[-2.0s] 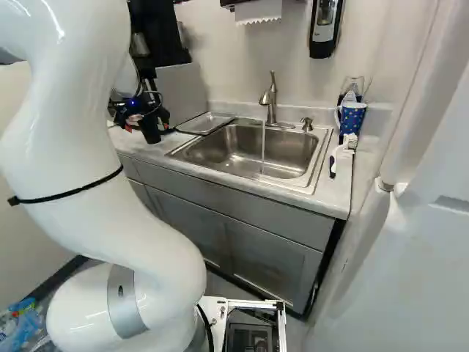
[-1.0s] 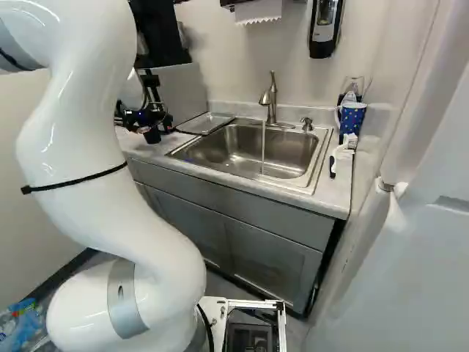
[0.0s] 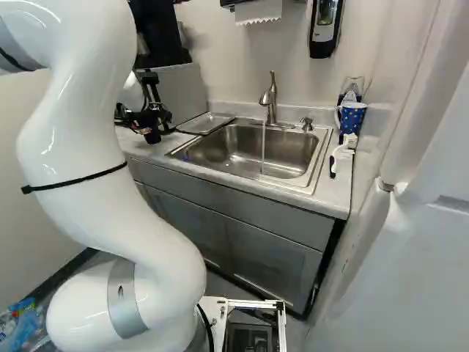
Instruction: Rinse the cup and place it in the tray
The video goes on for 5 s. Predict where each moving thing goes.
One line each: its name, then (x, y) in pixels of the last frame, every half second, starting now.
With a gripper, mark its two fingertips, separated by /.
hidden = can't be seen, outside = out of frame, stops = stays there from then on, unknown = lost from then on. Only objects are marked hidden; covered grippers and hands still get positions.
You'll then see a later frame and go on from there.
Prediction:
black two-finger gripper: (136, 123)/(167, 130) (136, 124)/(169, 130) (136, 124)/(169, 130) (136, 123)/(168, 130) (135, 123)/(167, 129) (135, 122)/(166, 128) (134, 122)/(166, 128) (134, 122)/(166, 128) (138, 123)/(163, 127) (142, 123)/(158, 125) (149, 118)/(164, 121)

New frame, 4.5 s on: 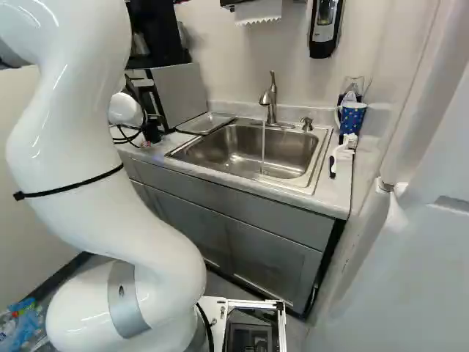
black cup: (149, 128) (156, 122) (163, 117) (172, 113) (183, 109) (194, 105) (206, 103) (216, 103) (227, 109) (232, 112) (235, 114)
black two-finger gripper: (142, 123)/(158, 125) (149, 118)/(164, 121) (156, 113)/(171, 116) (165, 109)/(180, 111) (176, 106)/(191, 108) (188, 103)/(202, 104) (199, 102)/(214, 103) (210, 102)/(224, 103) (220, 107)/(235, 108) (226, 110)/(241, 111) (229, 112)/(244, 113)

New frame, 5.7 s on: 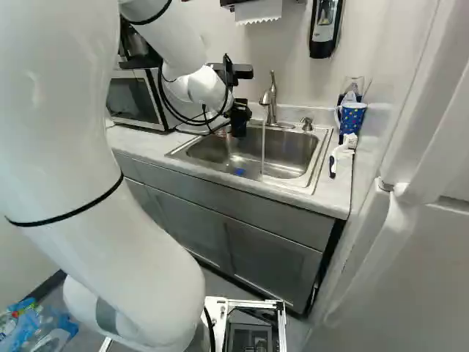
black cup: (239, 117) (239, 119) (241, 118) (241, 118) (241, 124) (242, 132) (242, 135) (246, 136) (255, 138) (259, 138) (260, 138)
black two-finger gripper: (232, 114)/(248, 116) (233, 115)/(248, 117) (234, 115)/(249, 116) (234, 116)/(250, 117) (234, 121)/(250, 122) (234, 130)/(250, 131) (235, 133)/(250, 134) (239, 134)/(254, 135) (248, 135)/(264, 137) (252, 136)/(268, 137) (254, 136)/(270, 137)

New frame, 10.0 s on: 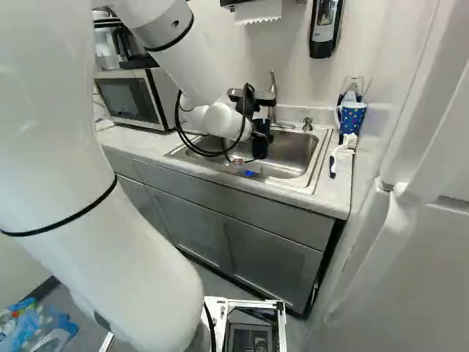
black cup: (260, 138) (254, 137) (243, 134) (234, 125) (233, 117) (233, 115) stops
black two-finger gripper: (254, 136)/(270, 137) (247, 135)/(263, 137) (236, 132)/(252, 133) (227, 123)/(244, 125) (226, 116)/(243, 117) (226, 113)/(242, 116) (226, 112)/(242, 118) (228, 110)/(239, 120) (229, 107)/(237, 121) (231, 106)/(234, 121) (233, 105)/(233, 121)

